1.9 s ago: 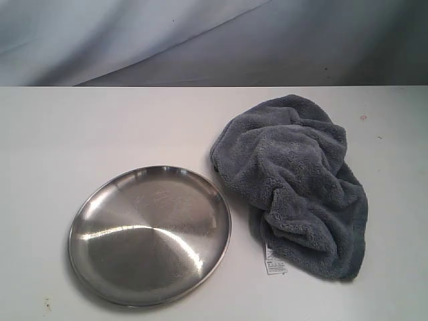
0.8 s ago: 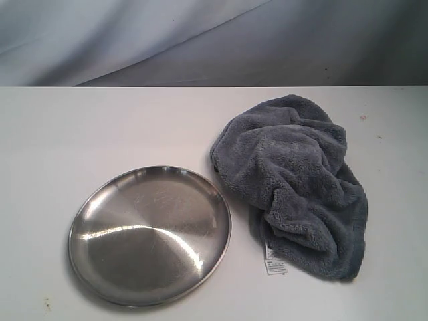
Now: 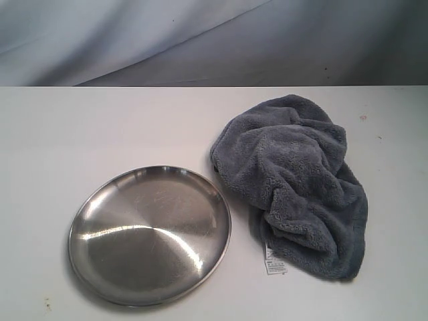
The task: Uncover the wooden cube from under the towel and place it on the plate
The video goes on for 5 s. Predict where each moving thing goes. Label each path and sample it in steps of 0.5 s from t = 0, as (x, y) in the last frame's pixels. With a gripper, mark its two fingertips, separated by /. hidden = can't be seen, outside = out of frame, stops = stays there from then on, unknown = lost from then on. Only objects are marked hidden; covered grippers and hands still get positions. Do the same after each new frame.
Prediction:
robot's right gripper: outside outside outside outside outside (336, 134)/(336, 134) (283, 97)/(283, 97) (236, 136)/(236, 136) (258, 183)/(258, 183) (316, 162)/(316, 162) (343, 128)/(343, 128)

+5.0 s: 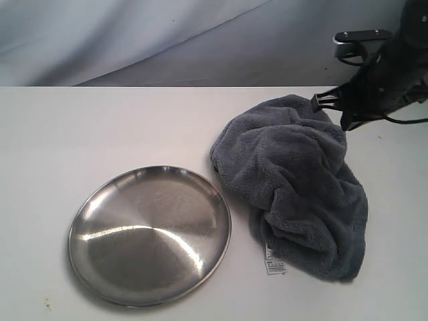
grey towel: (293, 185) (293, 185) (293, 185) (293, 185) (293, 185) (293, 185) (293, 185) (293, 185) (293, 186) (294, 180) (300, 152)
robot's right gripper: (343, 128)/(343, 128) (284, 105)/(284, 105) (236, 144)/(236, 144) (261, 169)/(261, 169) (341, 159)/(341, 159) (322, 114)/(322, 114) (293, 126)/(293, 126) (280, 130)/(310, 126) (276, 153)/(299, 145) (287, 135)/(288, 134) (300, 77)/(301, 77)

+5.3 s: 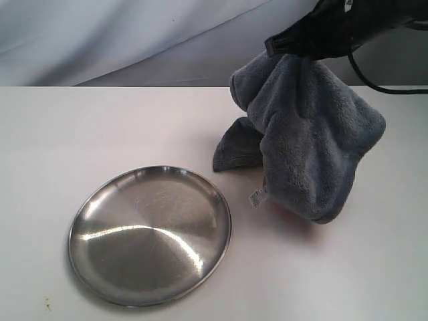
grey towel: (303, 135) (282, 124) (261, 113) (254, 112) (257, 117) (260, 123) stops
robot's right gripper: (299, 47)/(301, 47) (276, 12)/(277, 12) (253, 10)/(254, 10) (229, 81)/(230, 81) (253, 89)/(253, 88) (242, 88)/(269, 79) (273, 120)/(290, 115) (258, 151)/(302, 148) (273, 147)/(321, 150) (267, 155)/(314, 159) (261, 150)/(308, 156)

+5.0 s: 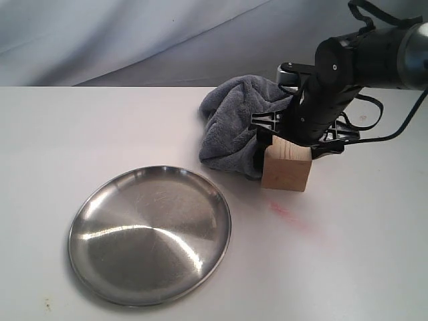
grey towel: (261, 125) (261, 125) (261, 125) (261, 125) (261, 125) (261, 125) (259, 127) (255, 132) (251, 137) stops
wooden cube: (288, 161) (288, 161) (288, 161) (290, 162) (290, 166) (295, 170) (272, 168) (216, 177) (178, 192) (158, 208) (153, 226)
robot's right gripper: (261, 150)/(308, 156) (263, 144)/(315, 148) (262, 155)/(310, 159) (265, 162)/(309, 162) (264, 168)/(308, 166) (270, 163)/(316, 159) (254, 163)/(299, 157) (187, 174)/(232, 160) (148, 201)/(194, 176) (133, 220)/(177, 189) (127, 241)/(170, 208)

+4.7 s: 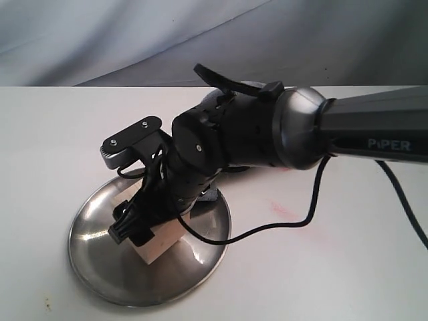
robot's right gripper: (127, 233)/(170, 200) (129, 244)/(171, 210) (129, 244)/(171, 210) (125, 230)/(169, 196) (132, 236)/(174, 202) (120, 211)/(175, 167) (215, 169)/(253, 119) (216, 188)/(245, 138) (239, 167)/(258, 143) (222, 179)/(250, 149) (231, 180)/(241, 166)

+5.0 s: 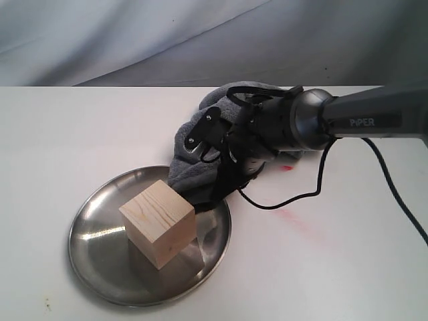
robot's right gripper: (231, 180)/(241, 166) (278, 144)/(279, 143) (267, 124)/(283, 115) (263, 105)/(279, 97) (279, 48)/(284, 47) outside outside outside outside outside outside

